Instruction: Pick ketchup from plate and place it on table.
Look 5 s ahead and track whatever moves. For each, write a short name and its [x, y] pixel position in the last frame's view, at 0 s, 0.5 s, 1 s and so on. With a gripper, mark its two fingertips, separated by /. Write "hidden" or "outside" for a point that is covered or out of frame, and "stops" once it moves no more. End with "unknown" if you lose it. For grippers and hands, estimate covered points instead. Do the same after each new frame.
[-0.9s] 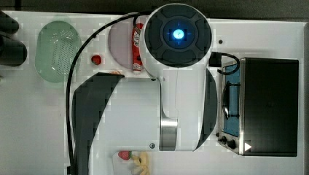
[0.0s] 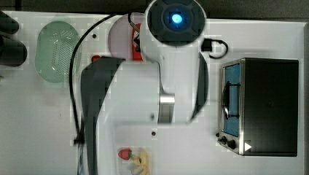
red ketchup bottle: [138, 47] [138, 47] hidden [138, 47] hidden hidden hidden hidden hidden [163, 69] hidden
gripper: [169, 72]/[146, 51] [161, 70]/[139, 59] [159, 59]/[138, 54] [154, 45]/[133, 43] [151, 45]/[131, 43] [148, 51]/[134, 49] [149, 49]/[136, 47] [153, 43]/[139, 41] [159, 33]/[140, 28] [179, 70]/[161, 63] [173, 104]/[159, 98]

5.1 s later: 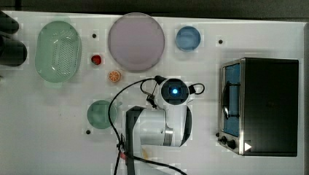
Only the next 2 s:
gripper: [172, 108]/[158, 103] [173, 109]/[154, 102] [179, 101]/[158, 90] [189, 94]/[165, 69] [188, 106]/[163, 78]

